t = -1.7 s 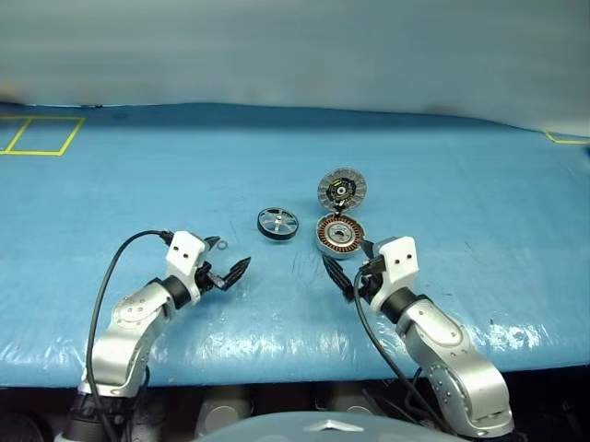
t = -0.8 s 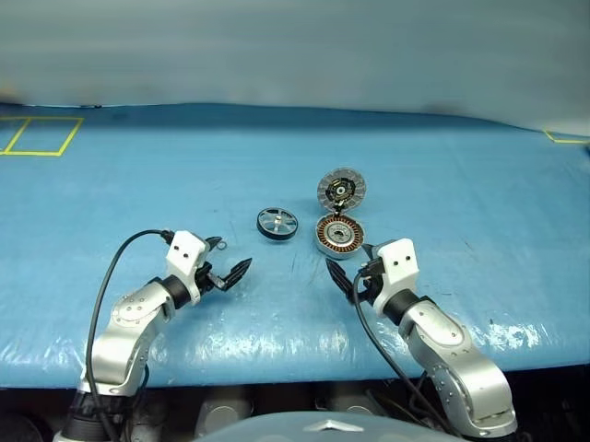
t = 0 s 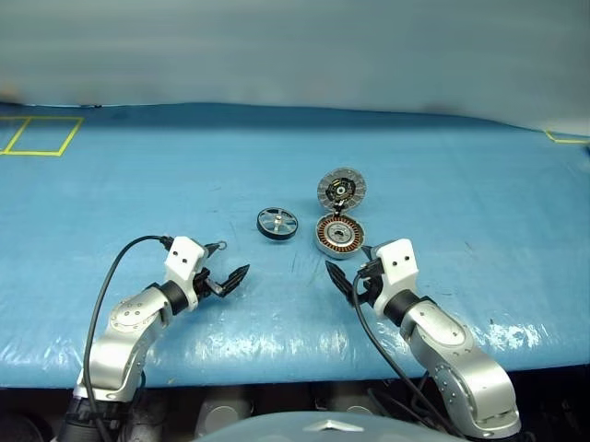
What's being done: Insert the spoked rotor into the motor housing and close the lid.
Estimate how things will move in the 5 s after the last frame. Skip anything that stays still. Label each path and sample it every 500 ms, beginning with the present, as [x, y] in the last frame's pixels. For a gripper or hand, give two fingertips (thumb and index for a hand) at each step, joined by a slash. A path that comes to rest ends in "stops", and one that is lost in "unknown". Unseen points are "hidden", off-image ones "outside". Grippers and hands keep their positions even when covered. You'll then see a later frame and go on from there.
motor housing with copper coils: [339, 236] [339, 236] [339, 236] [339, 236] [338, 236] [327, 245] [305, 257] [290, 263] stops
round metal motor lid: [341, 190] [341, 190] [341, 190] [341, 190] [341, 190] [331, 198] [312, 210] [299, 215] stops
left gripper: [220, 244]/[249, 265] [219, 245]/[248, 266] [224, 250]/[254, 274] [229, 257]/[259, 284] [227, 260]/[258, 286] [220, 260]/[252, 284] [217, 259]/[249, 283] [217, 259]/[249, 283] [219, 258]/[250, 282] [215, 249]/[246, 272] [204, 234]/[235, 253]
right gripper: [325, 261]/[361, 246] [315, 261]/[348, 238] [313, 259]/[339, 232] [318, 261]/[338, 230] [322, 258]/[338, 227] [314, 263]/[329, 234] [291, 276]/[307, 246] [270, 283]/[290, 250] [261, 277]/[287, 245] [271, 271]/[301, 244] [296, 279]/[324, 252]

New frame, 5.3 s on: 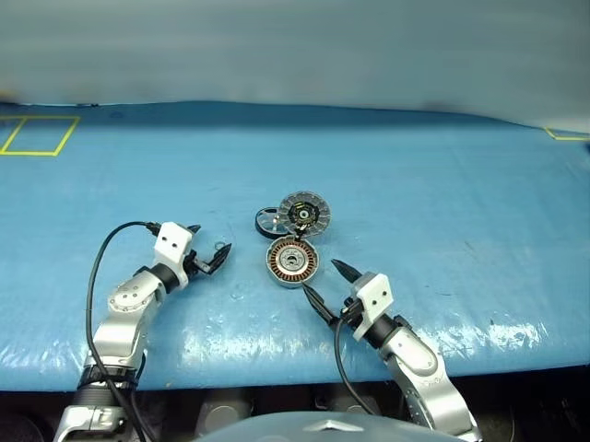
small metal washer: [219, 246] [219, 246] [226, 239] [268, 246] [287, 253] [292, 258] [293, 260] [293, 260] [292, 260] [290, 261] [288, 263]
left gripper: [201, 226]/[231, 244] [219, 239]/[228, 244] [224, 234]/[232, 241] [265, 242]/[271, 252] [285, 247]/[289, 258] [292, 251]/[295, 262] [288, 255]/[292, 268] [273, 265]/[276, 274] [258, 276]/[260, 280] [253, 280]/[255, 283] [253, 281]/[255, 283]
right gripper: [302, 284]/[331, 260] [300, 283]/[329, 260] [299, 288]/[327, 263] [299, 295]/[326, 269] [300, 296]/[327, 269] [300, 295]/[327, 268] [302, 287]/[325, 264] [305, 269]/[319, 255] [308, 250]/[313, 245] [301, 246]/[304, 242] [297, 246]/[299, 242]

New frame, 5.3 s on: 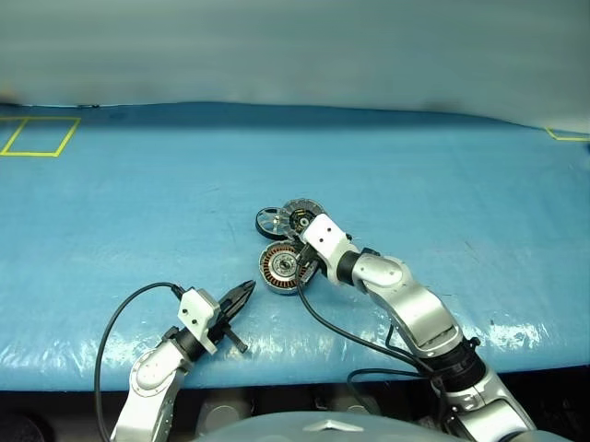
left gripper: [253, 281]/[255, 284] [254, 281]/[257, 284] [255, 282]/[258, 285] [242, 271]/[244, 273] [236, 237]/[238, 240] [245, 211]/[248, 217] [254, 199]/[258, 216] [262, 204]/[264, 224] [269, 209]/[269, 232] [268, 212]/[267, 234] [268, 216]/[265, 237]
right gripper: [294, 246]/[297, 242] [284, 258]/[286, 254] [278, 266]/[280, 262] [284, 269]/[286, 266] [305, 281]/[306, 278] [316, 293]/[319, 290] stops

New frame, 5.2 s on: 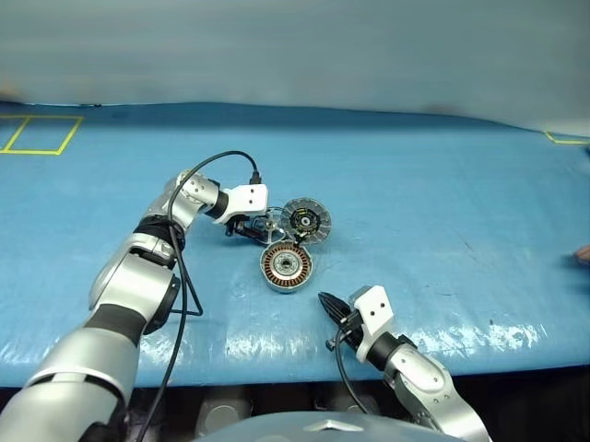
spoked rotor: [272, 227] [257, 225] [226, 225] [271, 244] [280, 250] [286, 255] [285, 258] [286, 262] stops
left gripper: [267, 217]/[265, 238] [253, 218]/[252, 233] [222, 213]/[220, 234] [265, 234]/[264, 255] [274, 240]/[273, 260] [279, 245]/[277, 264] [279, 244]/[276, 270] [279, 239]/[273, 278] [289, 227]/[287, 241] [263, 255]/[265, 260] [255, 270]/[258, 273]
right gripper: [318, 295]/[321, 292] [316, 294]/[319, 291] [312, 295]/[315, 292] [316, 298]/[319, 296] [316, 298]/[319, 296] [316, 298]/[319, 296] [316, 298]/[319, 296] [316, 298]/[319, 296] [317, 298]/[320, 296] [322, 290]/[324, 287] [327, 265]/[330, 262]
human hand: [581, 262]/[574, 254] [584, 266]/[577, 239] [587, 270]/[581, 242] [586, 269]/[580, 241] [586, 269]/[580, 242] [587, 270]/[581, 242] [587, 269]/[581, 241] [587, 270]/[582, 242] outside outside outside

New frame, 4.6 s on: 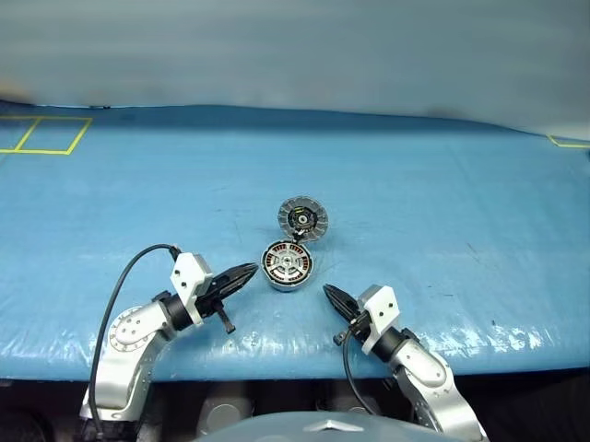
round metal motor lid: [302, 218] [301, 219] [300, 219] [300, 219] [293, 235] [282, 262] [282, 263] [282, 263] hidden [283, 249] [289, 225]
left gripper: [255, 263]/[258, 267] [256, 272]/[259, 275] [262, 283]/[264, 287] [261, 287]/[264, 291] [260, 286]/[263, 289] [261, 285]/[264, 288] [257, 287]/[260, 290] stops
right gripper: [323, 287]/[325, 285] [329, 259]/[331, 256] [336, 227]/[339, 224] [322, 204]/[324, 200] [291, 227]/[293, 222] [263, 251]/[266, 248] [273, 257]/[276, 253] [313, 278]/[327, 257] [304, 285]/[327, 252] stops
human hand: outside outside outside outside outside outside [581, 267]/[567, 243] [308, 224]/[277, 226] [277, 301]/[267, 302] [286, 269]/[265, 266] [304, 224]/[259, 215]

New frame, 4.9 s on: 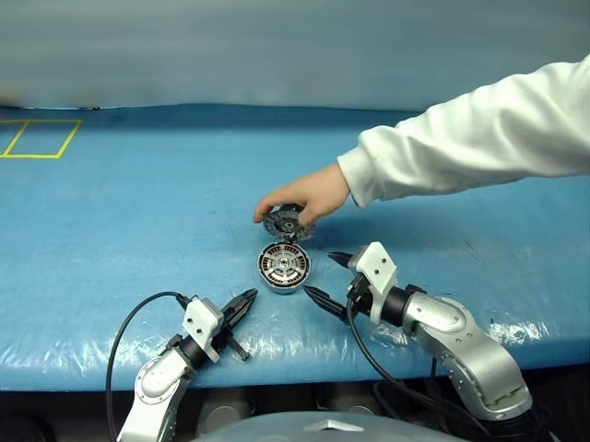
round metal motor lid: [289, 224] [290, 229] [290, 229] [290, 230] [289, 230] [281, 262] stops
right gripper: [302, 286]/[327, 254] [305, 284]/[327, 255] [320, 255]/[333, 239] [324, 218]/[327, 215] [287, 218]/[289, 215] [273, 253]/[276, 250] [277, 264]/[279, 261] [273, 263]/[292, 244] [258, 269]/[289, 243] [266, 268]/[289, 246] [265, 268]/[288, 246]
human hand: [303, 224]/[256, 220] [419, 267]/[391, 247] [587, 330]/[582, 311] outside outside outside outside outside outside outside outside

